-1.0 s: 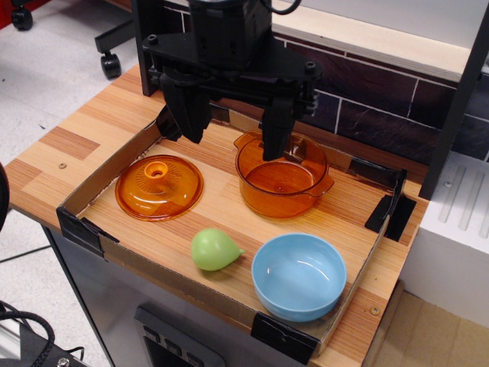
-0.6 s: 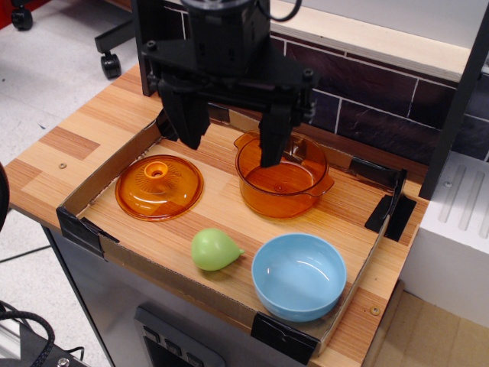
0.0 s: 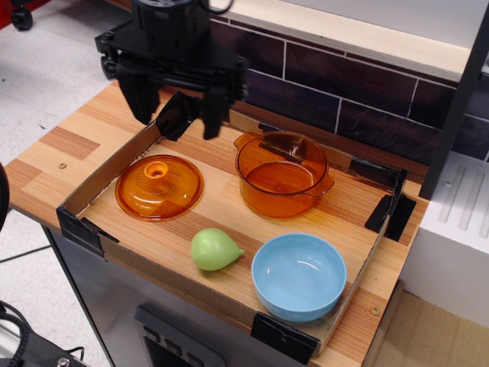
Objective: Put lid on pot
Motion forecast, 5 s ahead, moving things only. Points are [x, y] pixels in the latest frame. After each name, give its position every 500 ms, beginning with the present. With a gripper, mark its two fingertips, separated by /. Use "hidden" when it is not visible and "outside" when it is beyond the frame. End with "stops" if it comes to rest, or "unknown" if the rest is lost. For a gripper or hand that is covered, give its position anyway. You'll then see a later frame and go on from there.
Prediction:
orange transparent pot lid: [159, 187] [159, 187] [159, 187] [159, 187] [159, 187] [160, 189] [159, 195] [195, 144] [251, 137] [272, 151] [283, 157]
black robot gripper: [145, 123]/[209, 138] [116, 111]/[172, 125] [103, 135]/[156, 145] [120, 169]/[170, 182] [127, 183]/[178, 196] [138, 186]/[170, 193] [137, 192]/[166, 196] [172, 140]/[207, 141] [231, 133]/[266, 134] [255, 147]/[289, 149] [267, 154]/[301, 158]

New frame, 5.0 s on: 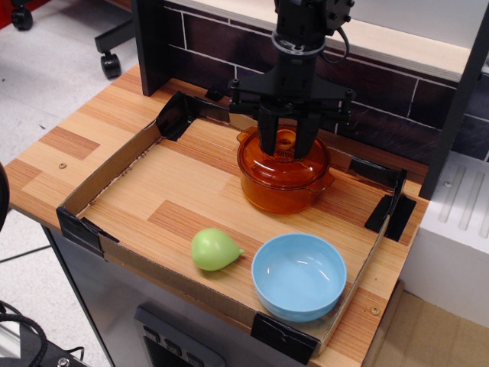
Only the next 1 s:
black robot gripper: [267, 154]/[301, 158] [261, 152]/[305, 156] [247, 148]/[310, 154]

